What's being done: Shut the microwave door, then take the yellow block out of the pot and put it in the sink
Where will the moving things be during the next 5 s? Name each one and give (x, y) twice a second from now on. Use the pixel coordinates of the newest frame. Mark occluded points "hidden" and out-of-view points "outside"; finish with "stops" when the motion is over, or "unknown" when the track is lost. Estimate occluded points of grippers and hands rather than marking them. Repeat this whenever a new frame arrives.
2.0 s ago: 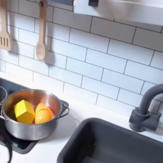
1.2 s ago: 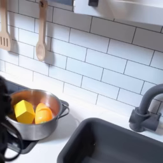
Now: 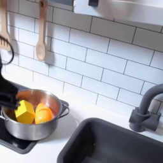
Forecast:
gripper: outside (2, 80) (16, 62) (18, 46) (17, 33) (13, 25) (7, 69) (9, 105) (12, 82) (15, 55) (16, 38)

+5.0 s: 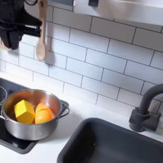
gripper: (16, 38) (14, 22) (10, 9) outside outside outside outside outside stops

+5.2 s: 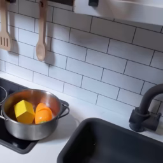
gripper: outside (10, 2) (10, 32) (11, 56) (23, 81) (24, 82) (39, 92) (58, 96) (79, 99) (89, 94) (103, 81)

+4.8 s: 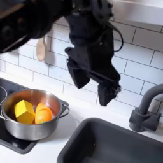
white microwave door: (120, 10) (122, 9) (125, 7) (127, 6) (128, 6) stops
gripper: (99, 86) (103, 73) (99, 62) (96, 57) (94, 55) (77, 62) (51, 66) (35, 67) (12, 62) (5, 63) (7, 71)

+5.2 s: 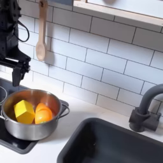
gripper: (7, 71) (7, 71) (10, 80) (11, 85) (19, 91) (21, 95) (21, 100) (23, 105) (29, 103) (31, 103) (31, 102)

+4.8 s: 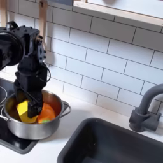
yellow block: (27, 112) (28, 111) (28, 111) (28, 106) (31, 98) (39, 88) (54, 93) (69, 111) (83, 130) (91, 140) (96, 145)
orange toy carrot: (46, 114) (46, 113) (47, 112) (46, 111) (41, 111) (30, 112) (25, 111) (27, 111) (29, 112) stops
gripper: (31, 103) (31, 102) (29, 102) (28, 100) (32, 85) (39, 74) (59, 74) (78, 100) (85, 115) (93, 128) (98, 133)

